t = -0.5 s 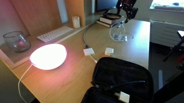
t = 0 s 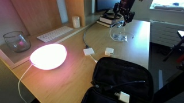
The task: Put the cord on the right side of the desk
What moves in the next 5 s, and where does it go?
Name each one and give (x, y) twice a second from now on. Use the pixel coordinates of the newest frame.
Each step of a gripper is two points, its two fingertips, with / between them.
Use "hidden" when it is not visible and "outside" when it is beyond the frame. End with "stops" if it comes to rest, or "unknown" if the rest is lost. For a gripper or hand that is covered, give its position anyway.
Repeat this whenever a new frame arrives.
white cord: (120, 32) (120, 32) (120, 32) (120, 32) (120, 32) (120, 32) (120, 32) (116, 23) (115, 14) (120, 16) (123, 15)
black robot gripper: (114, 19)/(123, 26) (114, 20)/(123, 27) (113, 21)/(124, 27) (112, 22)/(124, 27) (112, 23)/(123, 27) (113, 24)/(119, 27) (114, 24)/(116, 25) (111, 10)/(113, 11) outside outside outside

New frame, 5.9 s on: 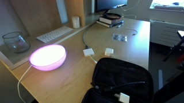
white cord: (130, 13) (129, 13) (129, 14) (128, 17) (129, 22) (128, 26) stops
black robot gripper: outside outside outside (127, 5)/(129, 5) (127, 11)/(128, 12) (128, 16)/(129, 17) (127, 13)/(131, 17) (127, 10)/(131, 16) (127, 9)/(130, 13) stops

